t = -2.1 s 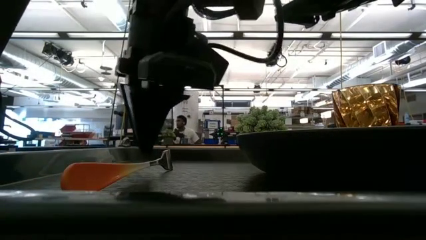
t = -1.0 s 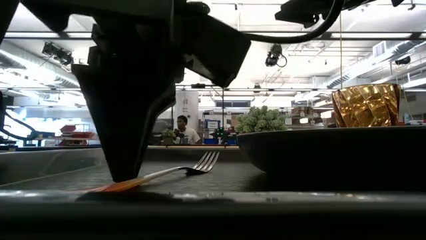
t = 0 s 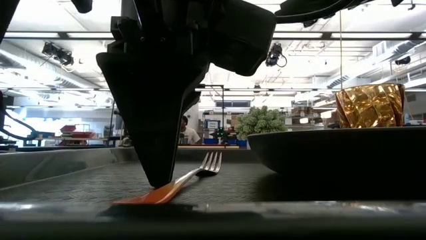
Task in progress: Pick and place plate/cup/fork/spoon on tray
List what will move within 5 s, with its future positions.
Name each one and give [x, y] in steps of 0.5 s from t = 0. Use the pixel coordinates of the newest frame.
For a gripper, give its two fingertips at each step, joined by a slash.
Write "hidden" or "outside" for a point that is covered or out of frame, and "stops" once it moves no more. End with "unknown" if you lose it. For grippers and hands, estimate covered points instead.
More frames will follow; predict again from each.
fork with orange handle: [173, 184] [173, 184] [180, 184] [193, 183] [208, 181] stops
robot's left gripper: [165, 182]/[162, 185] [144, 177]/[139, 177] [159, 165]/[155, 165] [170, 188]/[166, 190] [167, 178]/[163, 180] [161, 128]/[157, 130] [151, 99]/[147, 102] [143, 86]/[143, 88] [117, 115]/[121, 117] [93, 147]/[98, 149] [105, 152]/[117, 151]

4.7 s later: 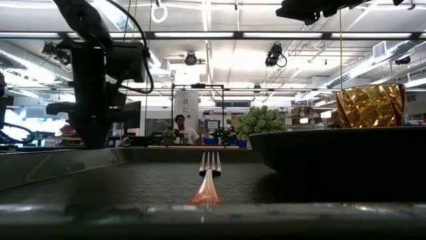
spoon with wooden handle: hidden hidden hidden hidden hidden hidden hidden [147, 92] [118, 75] [97, 91] [81, 105]
robot's left gripper: [94, 151]/[100, 152] [111, 149]/[126, 148] [123, 150]/[138, 148] [113, 159]/[129, 158] [116, 159]/[123, 159] [126, 156]/[129, 156] [150, 130]/[154, 129] [160, 99]/[166, 96] [160, 92]/[169, 87] [141, 114]/[151, 113] [133, 122]/[145, 121]
robot's right gripper: [282, 7]/[277, 14] [282, 4]/[277, 11] [283, 1]/[277, 9] outside/[277, 7] outside/[277, 6] outside/[277, 6] outside/[277, 7] [286, 1]/[280, 8] outside outside outside

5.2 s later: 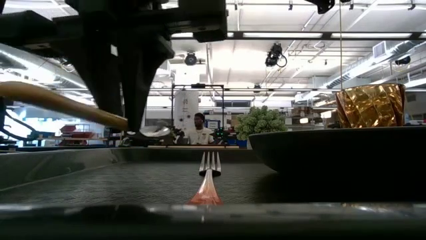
spoon with wooden handle: [75, 110] [99, 154] [113, 180] stops
robot's left gripper: [123, 130]/[136, 129] [134, 178]/[148, 176] [126, 181]/[161, 177] [133, 109]/[165, 104] [210, 59]/[225, 61] [240, 64]/[245, 72] [222, 53]/[224, 57] [184, 35]/[185, 35] [146, 15]/[146, 13] [123, 2]/[123, 1] [111, 7]/[111, 7]
robot's right gripper: outside outside outside outside outside outside outside outside/[308, 3] outside/[326, 8] [332, 16]/[330, 27] [328, 40]/[326, 51]

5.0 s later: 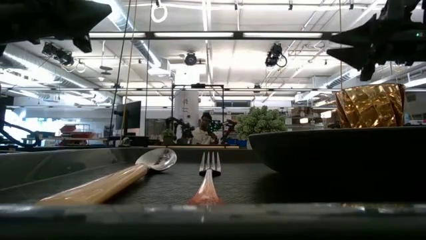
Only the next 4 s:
robot's left gripper: [111, 7]/[111, 7] [112, 17]/[111, 16] [103, 23]/[103, 23] [81, 12]/[81, 12] [73, 24]/[72, 23] [75, 28]/[71, 25] stops

